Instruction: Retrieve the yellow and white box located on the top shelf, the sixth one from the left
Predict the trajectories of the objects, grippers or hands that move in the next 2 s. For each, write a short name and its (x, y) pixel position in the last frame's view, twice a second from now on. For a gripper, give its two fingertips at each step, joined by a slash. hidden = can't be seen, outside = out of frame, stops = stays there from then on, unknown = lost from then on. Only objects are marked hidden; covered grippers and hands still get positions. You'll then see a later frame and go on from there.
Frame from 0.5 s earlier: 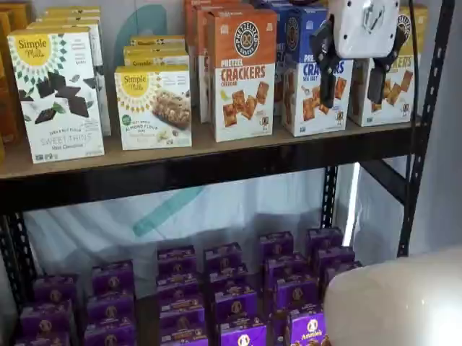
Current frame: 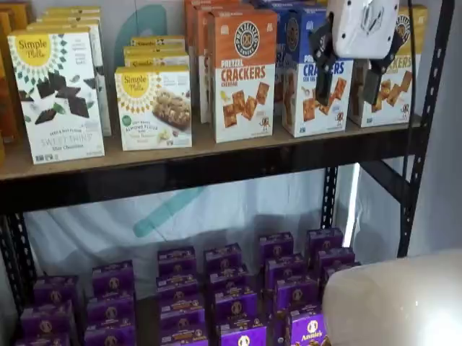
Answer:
white robot gripper with black fingers: (323, 105)/(370, 105) (338, 101)/(383, 97) (351, 91)/(394, 87) (364, 82)/(405, 79) (376, 78)/(415, 75)

